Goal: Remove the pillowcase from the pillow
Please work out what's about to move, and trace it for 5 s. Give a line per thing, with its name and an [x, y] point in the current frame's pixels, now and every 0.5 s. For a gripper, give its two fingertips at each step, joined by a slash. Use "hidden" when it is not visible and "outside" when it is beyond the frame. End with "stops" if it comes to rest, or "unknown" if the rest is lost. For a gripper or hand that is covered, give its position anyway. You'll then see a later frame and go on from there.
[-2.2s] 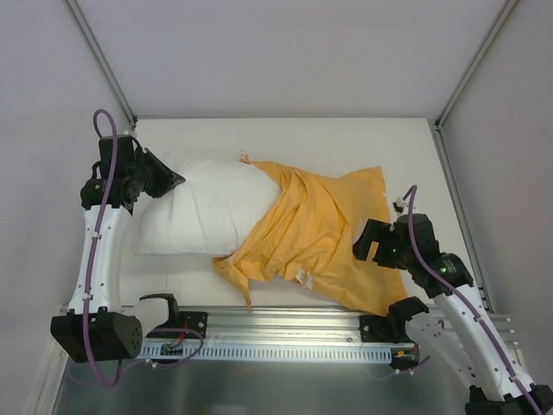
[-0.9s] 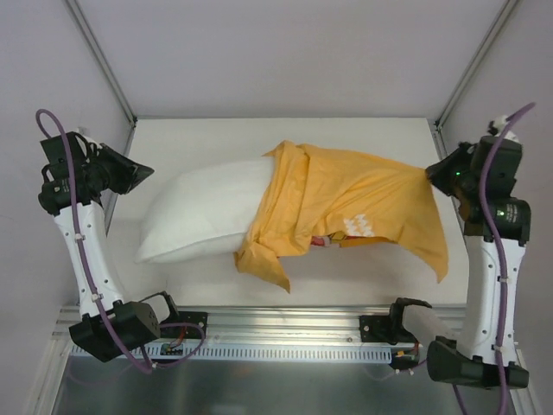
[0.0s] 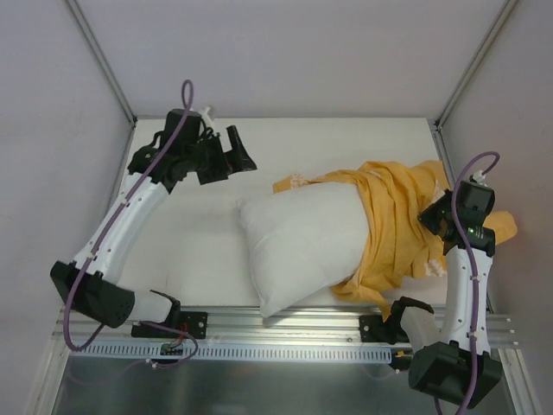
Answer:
white pillow: [330, 240] [328, 241] [325, 243] [321, 244] [315, 245] [299, 220] [279, 225] [266, 232] [262, 230] [258, 229] [259, 217]
orange pillowcase: [406, 227] [404, 228] [401, 231] [396, 235] [391, 235] [387, 206] [374, 217] [355, 221] [356, 218] [357, 218] [351, 190]
robot's left gripper: [228, 175]/[255, 166] [268, 199]/[297, 195] [289, 197]/[289, 197] [287, 199]/[288, 199] [283, 202]/[284, 202] [242, 182]/[243, 182] [236, 191]/[237, 191] [232, 189]/[233, 189] [232, 189]/[233, 188] [230, 187]/[230, 186] [209, 171]/[209, 170]
robot's right gripper: [420, 215]/[420, 215] [412, 214]/[412, 214] [407, 186]/[436, 203] [339, 182]/[371, 180] [352, 182]/[352, 182] [392, 167]/[393, 167] [361, 167]/[388, 175] [332, 219]/[364, 216] [282, 271]/[311, 260] [289, 274]/[305, 269] [360, 227]/[360, 227]

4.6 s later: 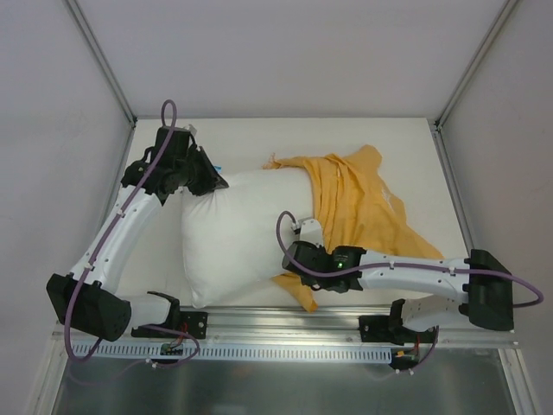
white pillow: [257, 229] [257, 215] [250, 212] [254, 214] [256, 218] [261, 215] [249, 205] [242, 204] [229, 206] [208, 208] [200, 214]
orange pillowcase: [357, 218] [351, 190] [351, 196] [354, 199] [355, 198] [353, 197] [340, 209] [332, 207] [317, 196] [290, 192] [269, 204]
robot's left gripper: [226, 184]/[226, 184] [204, 168]/[205, 168] [198, 167]/[214, 150] [234, 180]/[265, 180] [265, 213]/[292, 220] [277, 210]/[278, 210] [256, 202]/[257, 202] [249, 201]/[249, 201] [226, 192]/[227, 192] [175, 185]/[175, 184] [173, 194]/[174, 193]
robot's right gripper: [304, 270]/[308, 269] [381, 211]/[381, 211] [345, 252]/[345, 252] [339, 251]/[339, 251] [352, 230]/[384, 235] [377, 220]/[403, 234] [366, 216]/[389, 224] [376, 244]/[385, 249] [407, 189]/[407, 189] [448, 186]/[448, 186] [439, 190]/[440, 191]

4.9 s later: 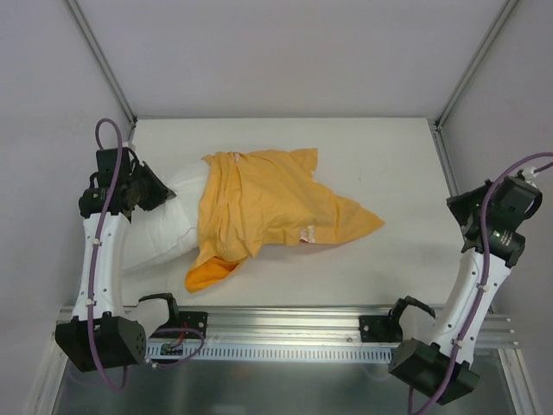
white pillow: [199, 213] [204, 220] [205, 223] [206, 223] [208, 222] [210, 213] [206, 206] [199, 204] stops
orange pillowcase: [268, 204] [276, 206] [281, 209] [278, 204] [290, 212] [305, 201] [328, 197] [311, 207] [298, 223] [299, 222] [300, 218]
robot's left gripper: [173, 194]/[173, 193] [189, 213]/[189, 213] [200, 228]/[200, 228] [199, 229]/[200, 228] [194, 227]/[195, 227] [182, 211]/[183, 211] [173, 200]/[174, 200] [166, 193]/[166, 192] [170, 196]/[171, 196] [174, 192]/[174, 191] [175, 191]/[175, 191]
robot's right gripper: [449, 199]/[449, 199] [334, 171]/[359, 182] [300, 153]/[319, 171] [276, 150]/[279, 152] [342, 139]/[342, 140] [401, 127]/[401, 127] [464, 141]/[464, 141] [429, 149]/[429, 150] [359, 191]/[384, 201] [301, 266]/[328, 249] [328, 234]/[328, 234]

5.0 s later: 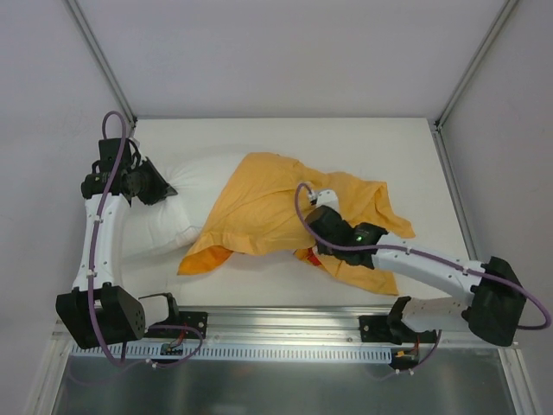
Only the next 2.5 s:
white pillow: [199, 205] [197, 209] [185, 209] [161, 191] [187, 201] [190, 202]
orange pillowcase: [298, 218] [369, 216] [401, 216] [415, 186] [394, 214] [393, 214]
robot's left gripper: [175, 191]/[175, 191] [169, 190]/[169, 189] [155, 188]/[156, 188] [151, 157]/[152, 156] [172, 170]/[191, 149] [197, 168]/[221, 157]
robot's right gripper: [322, 238]/[322, 238] [446, 195]/[446, 195] [460, 173]/[460, 173] [461, 124]/[461, 124] [360, 170]/[380, 185] [383, 139]/[412, 154]

